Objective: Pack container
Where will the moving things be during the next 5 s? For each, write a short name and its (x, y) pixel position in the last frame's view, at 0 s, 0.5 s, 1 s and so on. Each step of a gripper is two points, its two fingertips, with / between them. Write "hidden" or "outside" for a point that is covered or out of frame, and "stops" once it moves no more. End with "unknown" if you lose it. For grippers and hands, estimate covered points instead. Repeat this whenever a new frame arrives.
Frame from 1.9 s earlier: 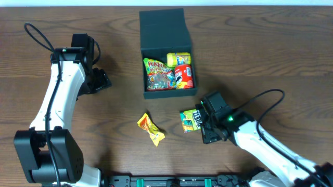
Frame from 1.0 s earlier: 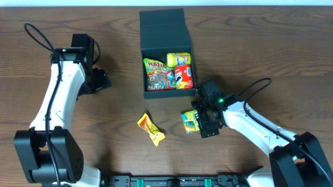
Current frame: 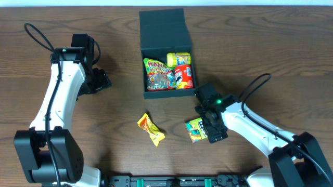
green Pretz box: (201, 128) (200, 127) (200, 126) (193, 129) (179, 115) (167, 90) (165, 69) (161, 69) (156, 73) stops
right gripper: (210, 139)/(197, 109) (208, 138)/(195, 111) (207, 135)/(196, 113) (200, 138)/(186, 121) (175, 115)/(186, 113) (159, 89)/(179, 90) (156, 70)/(176, 68) (152, 69)/(172, 67) (145, 73)/(166, 70) (142, 74)/(166, 71) (143, 71)/(167, 68)

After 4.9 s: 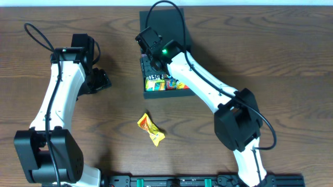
right gripper: (143, 72)/(167, 68) (145, 70)/(166, 67) (144, 70)/(164, 66) (145, 73)/(159, 69) (145, 74)/(156, 70) (148, 70)/(155, 67) (150, 69)/(155, 68) (151, 72)/(156, 71) (151, 104)/(159, 98) (150, 127)/(161, 117) (149, 131)/(160, 119)

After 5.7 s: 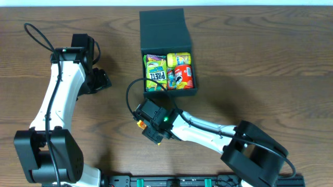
yellow-orange snack packet: (151, 129) (150, 129) (148, 128) (142, 109) (176, 67) (173, 73) stops
right gripper: (148, 137)/(159, 123) (148, 135)/(156, 124) (147, 132)/(153, 125) (144, 117)/(149, 110) (173, 75)/(182, 71) (169, 77)/(178, 74) (168, 78)/(179, 74) (168, 75)/(180, 72) (169, 73)/(181, 70) (171, 71)/(182, 68) (170, 76)/(175, 74)

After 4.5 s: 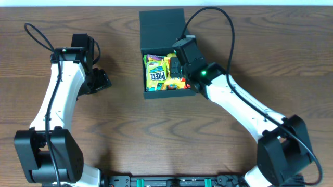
right gripper: (171, 71)/(182, 68) (170, 76)/(175, 74) (166, 81)/(170, 79) (165, 83)/(170, 81) (182, 86)/(185, 81) (202, 90)/(203, 79) (210, 86)/(209, 71) (214, 81)/(211, 61) (212, 59)/(211, 51) (212, 42)/(212, 40) (207, 30)/(206, 28)

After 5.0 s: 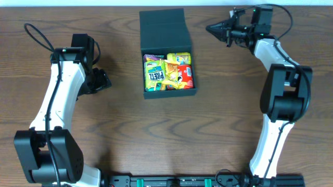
dark box with hinged lid: (168, 54) (168, 54) (168, 54) (166, 53) (155, 49) (157, 52) stops
yellow Mentos bottle: (178, 59) (178, 59) (178, 59) (178, 59) (170, 54) stops
red Pringles can: (184, 77) (184, 77) (184, 77) (183, 76) (180, 70) stops
right gripper: (207, 30)/(206, 28) (196, 44)/(195, 42) (190, 44)/(189, 42) (185, 38)/(184, 36) (180, 27)/(179, 25) (179, 31)/(179, 29) (182, 44)/(184, 41) (185, 57)/(190, 54) (187, 66)/(198, 62) (188, 73)/(200, 67) (188, 76)/(199, 71)

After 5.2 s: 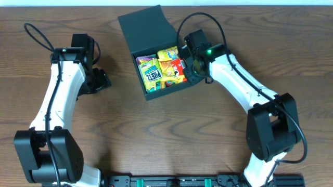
green Pretz box: (152, 75) (151, 82) (153, 102) (156, 119) (154, 122) stops
yellow-orange snack packet: (168, 71) (167, 77) (169, 98) (172, 115) (171, 119) (171, 121) (171, 121) (171, 121) (171, 121) (171, 120) (170, 117)
dark box with hinged lid: (157, 52) (156, 58) (159, 76) (164, 91) (166, 94) (167, 95) (167, 95) (167, 95) (167, 95) (166, 94) (163, 91)
Haribo candy bag: (156, 74) (155, 80) (156, 101) (159, 118) (158, 121) stops
yellow Mentos bottle: (170, 54) (169, 60) (171, 80) (177, 96) (179, 101) (180, 102) (180, 102) (180, 102) (180, 102) (178, 101) (176, 98)
red Pringles can: (180, 70) (179, 77) (180, 97) (184, 115) (184, 122) (184, 125) (184, 125) (184, 125) (184, 125) (184, 123) (184, 119)
right gripper: (187, 77)/(198, 72) (186, 84)/(192, 81) (187, 105)/(193, 102) (192, 124)/(197, 122) (191, 130)/(197, 130) (195, 120)/(199, 115) (209, 97)/(210, 91) (213, 82)/(212, 80) (199, 82)/(198, 80) (190, 78)/(190, 76) (183, 67)/(182, 65)

